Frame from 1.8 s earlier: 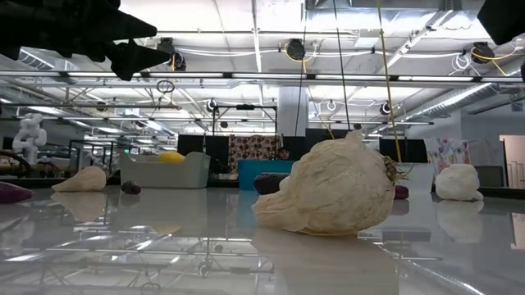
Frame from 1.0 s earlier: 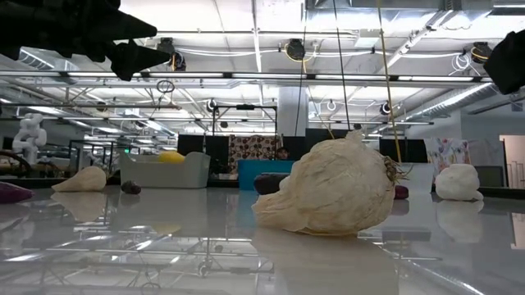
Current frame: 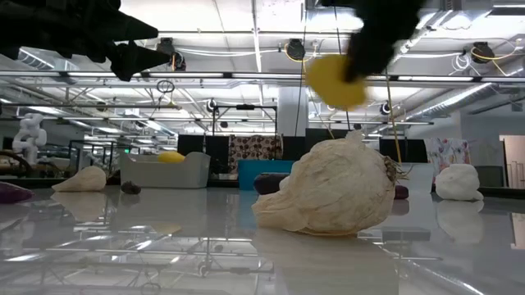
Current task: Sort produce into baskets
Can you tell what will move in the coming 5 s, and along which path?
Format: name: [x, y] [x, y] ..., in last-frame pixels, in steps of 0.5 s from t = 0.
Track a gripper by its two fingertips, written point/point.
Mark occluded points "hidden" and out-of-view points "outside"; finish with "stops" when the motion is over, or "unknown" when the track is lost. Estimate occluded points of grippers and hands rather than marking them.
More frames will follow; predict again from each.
yellow lemon: [335, 82] [229, 102] [189, 124] hidden hidden hidden hidden hidden hidden hidden hidden
long dark eggplant: [294, 184] [294, 184] [294, 184] [294, 184] [294, 184] [294, 184] [294, 184] [294, 184] [299, 184] [294, 129] [279, 127]
robot's left gripper: [172, 60]/[160, 35] [164, 78]/[172, 64] [163, 79]/[171, 69] [163, 80]/[170, 72] [164, 77]/[171, 68] [174, 57]/[172, 33] [179, 62]/[179, 39] stops
robot's right gripper: [336, 83]/[334, 92] [215, 90]/[221, 96] [184, 122]/[194, 127] [184, 113]/[202, 122] [287, 78]/[297, 91] [349, 44]/[350, 59] [331, 136]/[334, 136] [323, 197]/[329, 194] [327, 194]/[329, 193] [310, 138]/[311, 137] [293, 134]/[294, 132]

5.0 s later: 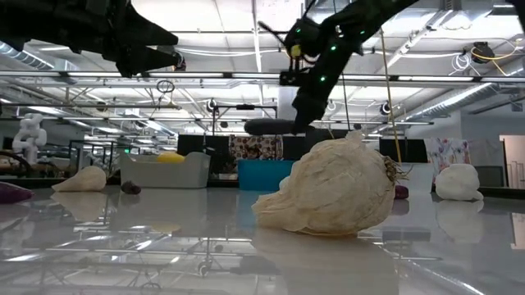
long dark eggplant: [279, 127] [294, 151] hidden hidden hidden hidden hidden hidden hidden hidden hidden
robot's left gripper: [180, 61]/[179, 41] [180, 61]/[179, 43] [180, 62]/[179, 44] [179, 64]/[178, 43] [178, 69]/[177, 47] [178, 69]/[177, 46] [178, 69]/[177, 46] [188, 84]/[181, 62] [188, 97]/[179, 78] stops
robot's right gripper: [293, 134]/[294, 132] [297, 153]/[298, 149] [303, 126]/[306, 122] [356, 103]/[357, 104] [507, 119]/[491, 127] outside outside outside outside outside [370, 113]/[368, 114]

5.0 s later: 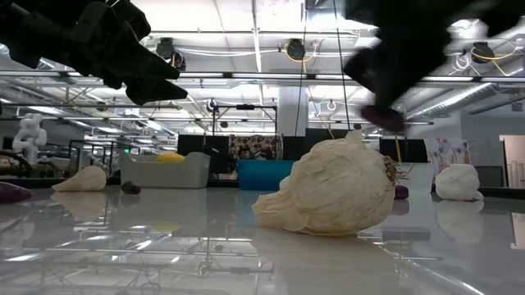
small purple eggplant: [383, 118] [301, 100] hidden hidden hidden hidden hidden hidden hidden hidden hidden
small dark eggplant: [130, 188] [130, 188] [130, 188] [130, 188] [130, 188] [130, 188] [136, 184] [163, 167] [190, 149] [224, 138] [272, 148]
robot's left gripper: [188, 96]/[180, 76] [188, 97]/[180, 77] [186, 101]/[177, 83] [186, 101]/[177, 84] [186, 101]/[177, 84] [182, 83]/[189, 75] [149, 91]/[167, 95] [149, 90]/[167, 94] [149, 90]/[167, 95] [151, 93]/[168, 97] [157, 95]/[172, 98]
robot's right gripper: [370, 113]/[368, 114] [278, 82]/[278, 82] [280, 129]/[283, 129] [281, 128]/[286, 129] [269, 108]/[275, 114] [168, 127]/[181, 134] [137, 172]/[152, 177] [132, 190]/[147, 192] [147, 184]/[149, 184] [247, 126]/[247, 126] [282, 140]/[283, 140]

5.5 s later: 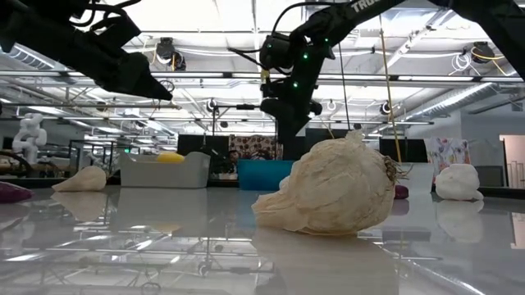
small purple eggplant: [10, 193] [10, 193] [10, 193] [10, 193] [7, 193] [92, 161] [198, 121] [245, 140] hidden hidden hidden
robot's left gripper: [159, 96]/[173, 98] [173, 101]/[172, 95] stops
robot's right gripper: [279, 143]/[285, 142] [230, 136]/[235, 138] [80, 153]/[91, 149] outside/[29, 161] [17, 203]/[51, 200] [69, 191]/[71, 191] [214, 119]/[214, 119] [267, 137]/[267, 137] [276, 141]/[278, 141] [288, 145]/[294, 144] [349, 141]/[347, 142]

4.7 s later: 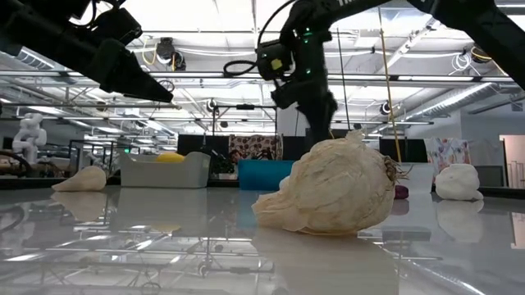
small purple eggplant: [397, 192] [397, 192] [397, 190] [370, 172] [337, 149] [304, 133] [284, 128] hidden hidden hidden hidden
robot's left gripper: [172, 101]/[173, 99] [168, 109]/[168, 105] [165, 115]/[166, 110] stops
robot's right gripper: [319, 143]/[323, 144] [370, 151]/[366, 153] [404, 193]/[393, 191] [389, 201]/[380, 197] [367, 192]/[367, 192] [272, 123]/[272, 123] [281, 130]/[282, 129] [276, 142]/[280, 141] [269, 140]/[276, 143] [261, 140]/[279, 148] [275, 167]/[298, 172]

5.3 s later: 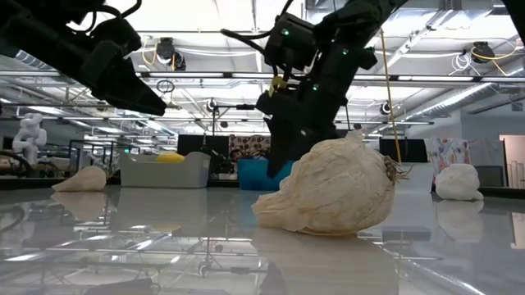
small white garlic bulb: [294, 187] hidden [292, 174] hidden hidden hidden [370, 144] hidden hidden hidden hidden
robot's left gripper: [165, 114]/[166, 108] [165, 114]/[166, 108] [165, 114]/[166, 108] [165, 114]/[166, 108] [165, 114]/[166, 108] [165, 115]/[166, 109] [165, 115]/[166, 109] [165, 115]/[166, 108] [157, 127]/[159, 115] [129, 137]/[144, 132] [99, 169]/[114, 175]
robot's right gripper: [270, 177]/[294, 184] [283, 194]/[301, 198] [285, 181]/[291, 182] [320, 162]/[324, 161] [359, 163]/[364, 160] [363, 164]/[369, 161] [374, 146]/[381, 144] [384, 157]/[397, 151] [369, 148]/[384, 147] [317, 113]/[330, 116] [310, 122]/[316, 124]

